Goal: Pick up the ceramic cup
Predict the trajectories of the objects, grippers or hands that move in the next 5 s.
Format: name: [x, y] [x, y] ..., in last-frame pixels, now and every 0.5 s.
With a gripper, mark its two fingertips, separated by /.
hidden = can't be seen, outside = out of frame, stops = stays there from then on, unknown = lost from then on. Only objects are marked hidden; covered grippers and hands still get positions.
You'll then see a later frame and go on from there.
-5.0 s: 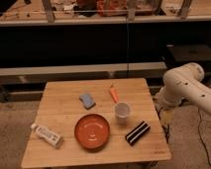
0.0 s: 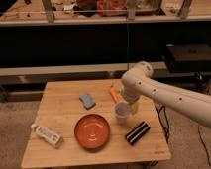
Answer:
robot's right gripper: [132, 112]/[118, 93] [131, 111]/[117, 92] [125, 109]/[110, 91] [124, 108]/[110, 91] [123, 110]/[110, 92] [123, 110]/[110, 93] [123, 109]/[110, 93] stops

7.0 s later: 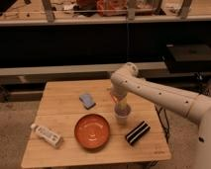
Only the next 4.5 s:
grey ceramic cup: [122, 113] [122, 113] [122, 113] [122, 113] [122, 113] [122, 112] [124, 111] [123, 109] [123, 106] [123, 105]
robot's right gripper: [121, 107]/[107, 90] [120, 106]/[107, 90] [120, 106]/[107, 89] [121, 108]/[108, 93] [123, 111]/[113, 99] [117, 107]/[115, 105] [119, 107]/[116, 104] [117, 103]/[116, 102] [116, 101]/[115, 101] [116, 99]/[115, 98]

